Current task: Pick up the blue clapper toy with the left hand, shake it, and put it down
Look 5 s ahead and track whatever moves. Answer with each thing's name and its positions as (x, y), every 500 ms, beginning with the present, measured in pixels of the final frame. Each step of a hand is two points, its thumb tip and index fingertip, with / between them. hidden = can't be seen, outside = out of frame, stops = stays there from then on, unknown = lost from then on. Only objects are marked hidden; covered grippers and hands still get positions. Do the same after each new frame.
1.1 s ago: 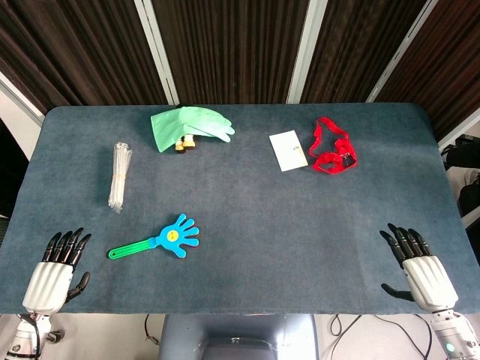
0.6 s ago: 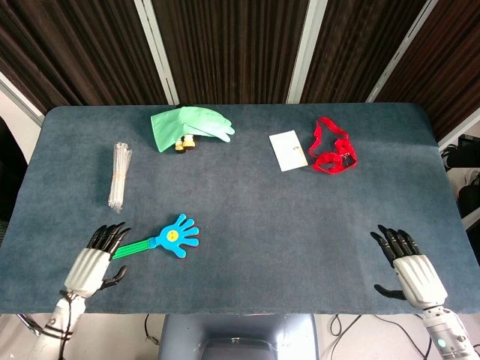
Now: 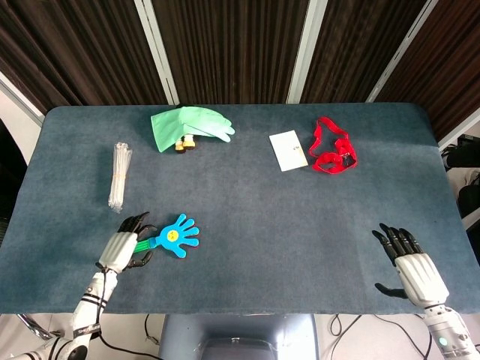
blue hand-shaped clapper toy: (160, 239) (160, 239) (161, 239) (160, 239) (159, 237) (160, 234) (160, 225) (159, 218) (128, 190) (156, 214) (155, 204)
left robot hand: (151, 251)/(157, 229) (151, 250)/(155, 232) (153, 248)/(155, 235) (153, 247)/(155, 235) (151, 246)/(153, 234) (150, 244)/(152, 231) (149, 238)/(152, 225) (149, 233)/(151, 219) (119, 211)/(117, 195) (143, 226)/(146, 212) (142, 217)/(144, 203)

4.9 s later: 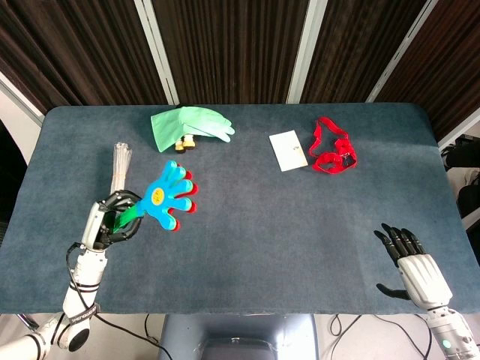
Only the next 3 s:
blue hand-shaped clapper toy: (154, 202) (161, 211) (187, 227) (185, 231) (187, 236) stops
left robot hand: (140, 216)/(143, 201) (147, 223)/(151, 209) (174, 236)/(179, 223) (175, 238)/(179, 222) (176, 243)/(181, 208) (164, 245)/(173, 210) (93, 274)/(98, 238)

